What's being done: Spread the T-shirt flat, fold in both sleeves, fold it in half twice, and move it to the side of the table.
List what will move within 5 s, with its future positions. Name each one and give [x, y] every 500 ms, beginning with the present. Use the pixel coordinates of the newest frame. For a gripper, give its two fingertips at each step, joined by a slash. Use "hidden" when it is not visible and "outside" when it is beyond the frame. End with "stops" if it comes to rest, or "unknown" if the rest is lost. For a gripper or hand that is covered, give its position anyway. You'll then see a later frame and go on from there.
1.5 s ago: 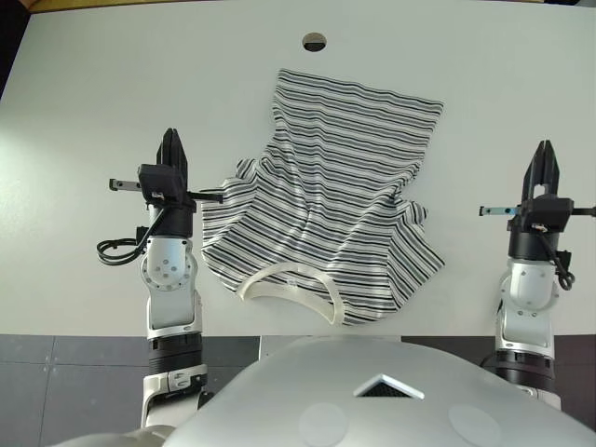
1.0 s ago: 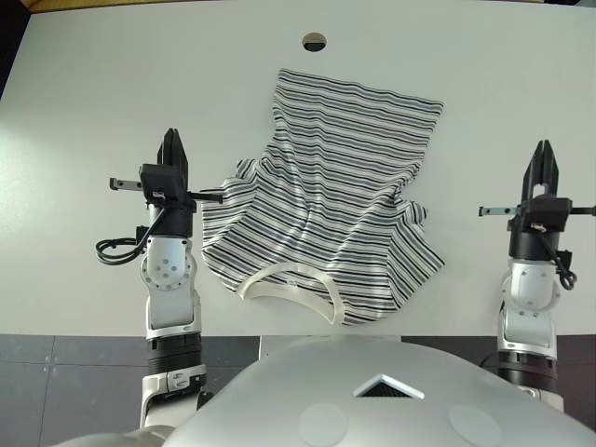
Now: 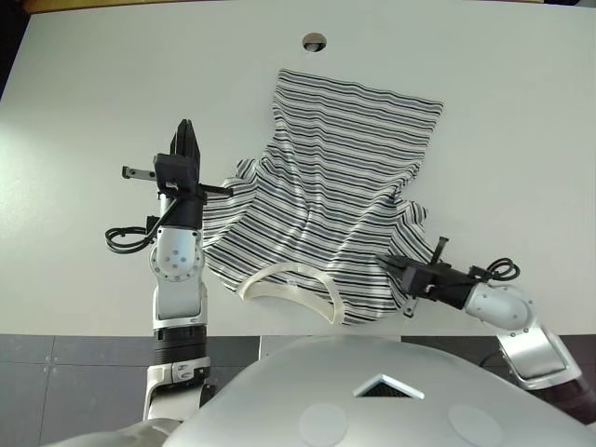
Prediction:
black-and-white striped T-shirt: [328, 202] [343, 208] [359, 215] [374, 221] [374, 221] [376, 221] [382, 218] [384, 217] [383, 217] [382, 216] [377, 214]
left gripper: [183, 120]/[189, 120] [199, 161]/[208, 168] [214, 203]/[226, 215] [229, 244]/[245, 263] [246, 253]/[257, 269] [253, 251]/[258, 257] [300, 242]/[305, 247] [330, 245]/[338, 258] [325, 233]/[335, 247] [313, 215]/[324, 229] [306, 206]/[318, 219]
right gripper: [375, 259]/[377, 255] [395, 237]/[397, 233] [414, 216]/[418, 212] [433, 195]/[438, 190] [436, 196]/[441, 191] [473, 199]/[476, 195] [511, 225]/[514, 221] [504, 226]/[522, 213] [496, 232]/[512, 221] [490, 242]/[498, 235] [460, 251]/[463, 246]

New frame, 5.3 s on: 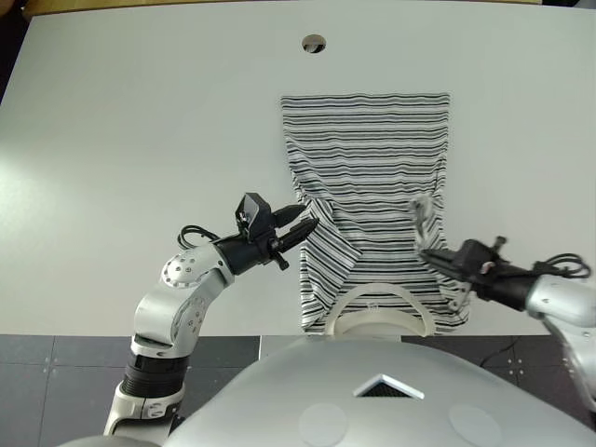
black-and-white striped T-shirt: [371, 211] [370, 211] [370, 211] [369, 211] [369, 211] [362, 217] [356, 201] [356, 174] [356, 163] stops
left gripper: [306, 207]/[319, 220] [292, 209]/[309, 232] [284, 239]/[291, 274] [298, 263]/[297, 304] [315, 280]/[309, 309] [301, 310]/[296, 322] [290, 261]/[288, 266] [292, 165]/[292, 171] [298, 121]/[300, 126] [308, 105]/[311, 109] [319, 88]/[322, 92]
right gripper: [419, 255]/[422, 250] [402, 258]/[415, 231] [446, 281]/[449, 257] [451, 302]/[445, 281] [440, 309]/[431, 294] [437, 310]/[429, 300] [436, 267]/[432, 258] [424, 186]/[423, 177] [408, 148]/[409, 139] [396, 141]/[398, 134] [385, 134]/[386, 129]

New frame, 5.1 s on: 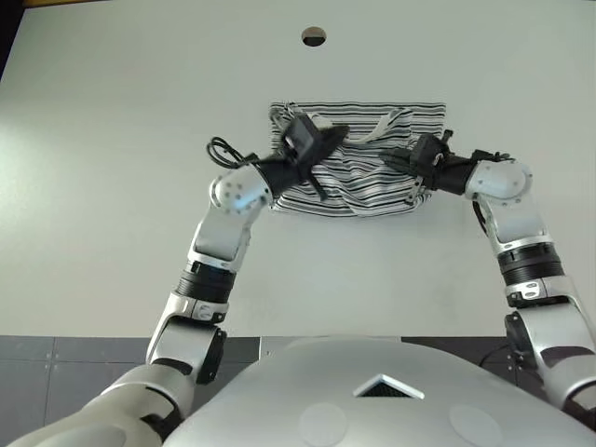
black-and-white striped T-shirt: [355, 158] [355, 158] [357, 165] [350, 186] [344, 206] [340, 219] stops
left gripper: [346, 126]/[349, 129] [346, 194]/[347, 198] [326, 201]/[327, 206] [319, 218]/[320, 222] [312, 234]/[313, 238] [304, 239]/[304, 243] [295, 234]/[294, 242] [287, 240]/[286, 258] [282, 247]/[279, 271] [286, 257]/[283, 270] [290, 255]/[286, 266]
right gripper: [378, 156]/[381, 152] [387, 141]/[390, 136] [398, 162]/[400, 157] [376, 184]/[378, 179] [355, 205]/[356, 201] [361, 221]/[362, 218] [386, 235]/[387, 228] [374, 256]/[374, 243] [369, 272]/[367, 254] [394, 267]/[388, 251] [393, 269]/[385, 253]

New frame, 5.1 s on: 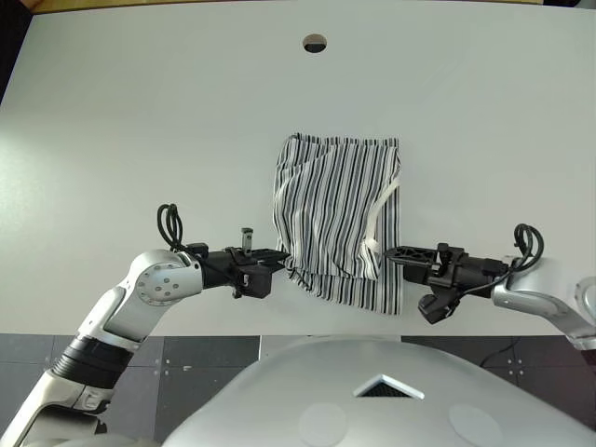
black-and-white striped T-shirt: [339, 221] [339, 221] [339, 221] [340, 232] [341, 217] [341, 202] [339, 195] stops
left gripper: [291, 254]/[287, 264] [292, 253]/[288, 264] [292, 252]/[289, 262] [281, 270]/[279, 281] [280, 224]/[280, 234] [279, 173]/[283, 181] [271, 135]/[276, 139] [314, 128]/[320, 138] [330, 191]/[332, 196] [287, 102]/[292, 104] [229, 26]/[236, 30]
right gripper: [392, 269]/[384, 254] [381, 273]/[369, 258] [376, 273]/[366, 263] [384, 281]/[375, 276] [393, 251]/[389, 242] [397, 209]/[395, 200] [396, 180]/[397, 172] [410, 161]/[409, 155] [367, 153]/[370, 147] [344, 198]/[346, 194] [330, 178]/[332, 173]

